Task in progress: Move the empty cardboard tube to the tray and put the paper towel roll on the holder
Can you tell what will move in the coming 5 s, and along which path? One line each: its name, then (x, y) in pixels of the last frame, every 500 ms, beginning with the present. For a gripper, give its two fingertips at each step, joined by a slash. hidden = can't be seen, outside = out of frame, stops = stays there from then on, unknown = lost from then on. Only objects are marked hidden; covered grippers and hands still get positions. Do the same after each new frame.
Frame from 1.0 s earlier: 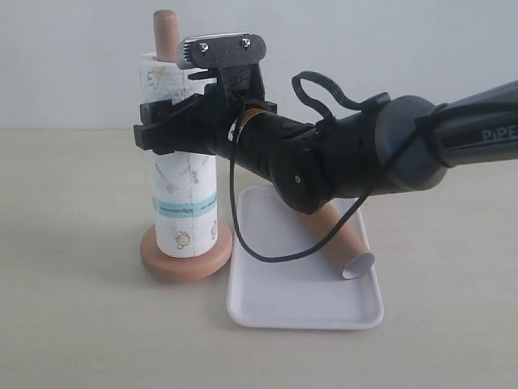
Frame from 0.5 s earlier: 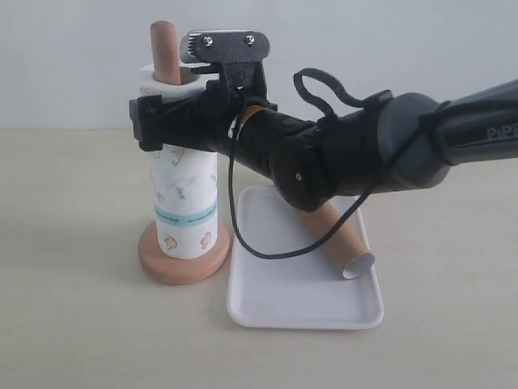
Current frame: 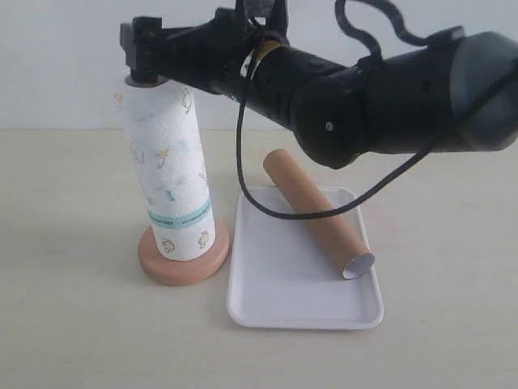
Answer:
robot's right gripper: (122, 34)/(209, 36) outside outside outside outside outside outside outside outside outside outside

